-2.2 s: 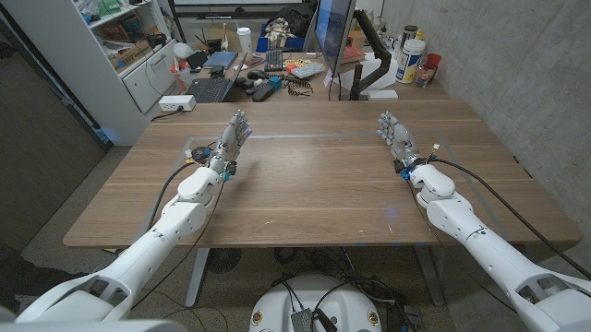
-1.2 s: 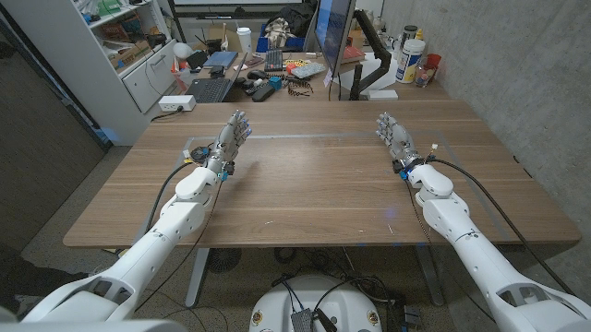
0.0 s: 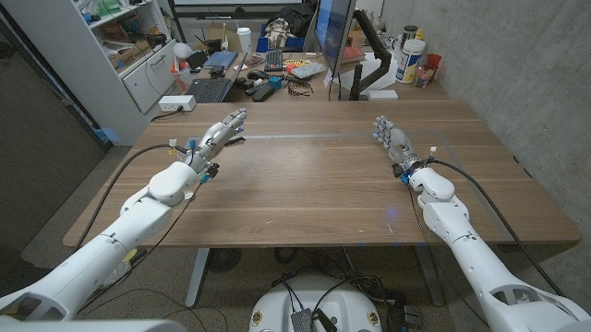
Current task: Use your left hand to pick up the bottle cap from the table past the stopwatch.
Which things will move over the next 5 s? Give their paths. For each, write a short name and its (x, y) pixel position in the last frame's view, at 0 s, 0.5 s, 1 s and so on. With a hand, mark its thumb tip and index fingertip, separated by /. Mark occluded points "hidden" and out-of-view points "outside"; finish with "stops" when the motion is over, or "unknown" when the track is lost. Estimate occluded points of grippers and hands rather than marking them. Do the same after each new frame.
left robot hand: (243, 128)/(245, 109) (245, 125)/(245, 109) (246, 124)/(244, 111) (245, 132)/(242, 114) (237, 141)/(235, 120) (228, 151)/(229, 127) (218, 159)/(222, 134) (208, 165)/(213, 139) (197, 170)/(204, 143) (192, 176)/(199, 149) (191, 180)/(200, 154)

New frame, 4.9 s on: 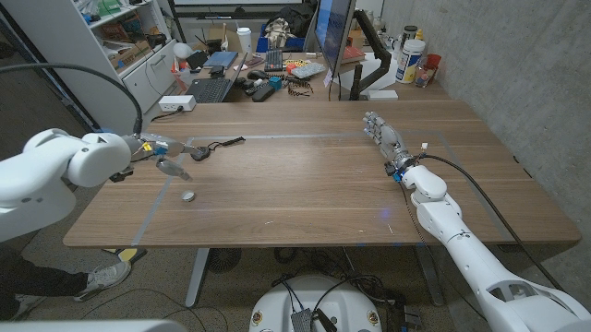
left robot hand: (191, 180)/(199, 153) (192, 183)/(201, 157) (192, 188)/(203, 162) (192, 193)/(202, 168) (190, 197)/(199, 173) (186, 198)/(195, 175) (186, 198)/(195, 176) (187, 198)/(195, 176) (187, 197)/(195, 177) (187, 198)/(194, 182) (187, 199)/(193, 186)

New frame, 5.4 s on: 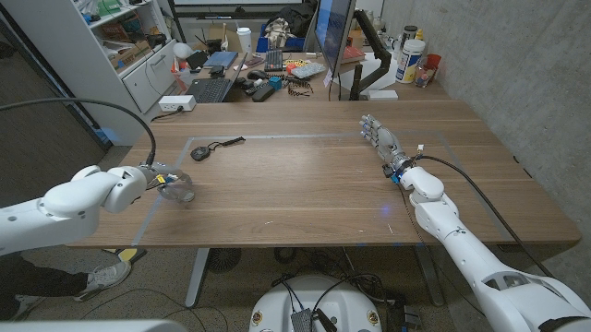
small silver bottle cap: (188, 196) (188, 196) (188, 196) (188, 196) (186, 197) (183, 194) (182, 188) (180, 182) (178, 176) (177, 172) (176, 168)
left robot hand: (187, 199)/(192, 190) (186, 200)/(193, 192) (186, 201)/(194, 193) (185, 202)/(194, 194) (183, 201)/(191, 195) (180, 198)/(188, 193) (178, 191)/(186, 186) (176, 186)/(184, 181) (175, 180)/(183, 175) (173, 176)/(181, 171) (173, 172)/(181, 167)

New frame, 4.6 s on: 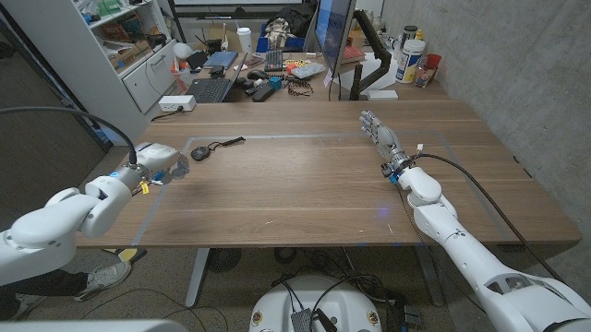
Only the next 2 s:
small silver bottle cap: (176, 172) (176, 167) (176, 163) (175, 159) (173, 155)
left robot hand: (173, 175)/(181, 171) (173, 171)/(181, 166) (173, 166)/(181, 162) (171, 162)/(180, 158) (169, 159)/(177, 153)

